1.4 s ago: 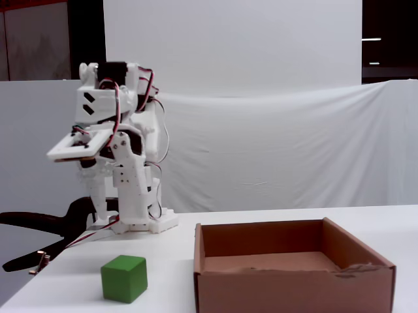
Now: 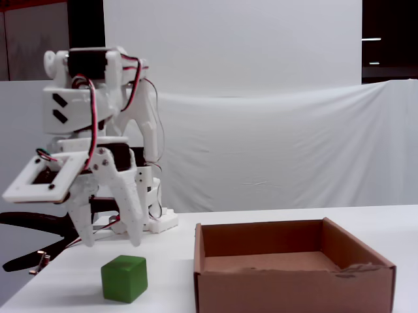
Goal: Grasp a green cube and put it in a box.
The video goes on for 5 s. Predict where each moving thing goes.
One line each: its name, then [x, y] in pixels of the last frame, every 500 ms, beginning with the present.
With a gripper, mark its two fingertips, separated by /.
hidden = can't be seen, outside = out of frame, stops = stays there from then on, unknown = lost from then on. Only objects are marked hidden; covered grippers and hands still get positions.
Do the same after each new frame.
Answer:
green cube: [124, 278] [124, 278] [124, 278] [126, 277] [131, 275] [132, 275] [134, 275] [136, 273] stops
gripper: [89, 245]/[137, 245] [91, 261]/[139, 262] [92, 277]/[142, 278] [96, 282]/[146, 284] [103, 271]/[151, 273] [106, 269]/[152, 270] [108, 271]/[155, 271] [110, 267]/[157, 267] [110, 267]/[157, 267] [110, 268]/[157, 268] [110, 268]/[154, 269]

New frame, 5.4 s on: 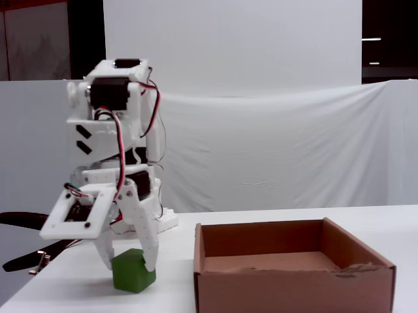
green cube: [133, 270] [131, 269] [131, 266] [133, 259] [148, 232] [190, 215] [217, 221] [234, 235] [247, 248] [248, 250] [250, 251]
gripper: [111, 269]/[151, 271] [110, 269]/[146, 271] [111, 267]/[146, 268] [113, 259]/[149, 261] [127, 231]/[166, 231] [170, 215]/[208, 213] [200, 221]/[236, 218] [217, 237]/[252, 234] [226, 245]/[261, 242] [197, 218]/[238, 215] [169, 192]/[215, 189]

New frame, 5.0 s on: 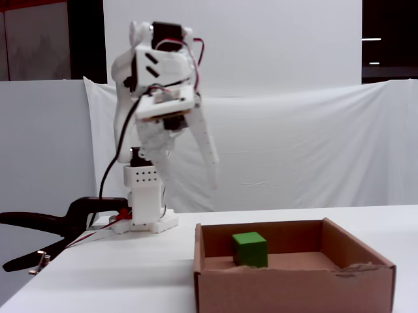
gripper: [169, 192]/[215, 189] [138, 216]/[171, 215] [111, 238]/[133, 237] [106, 240]/[129, 238] stops

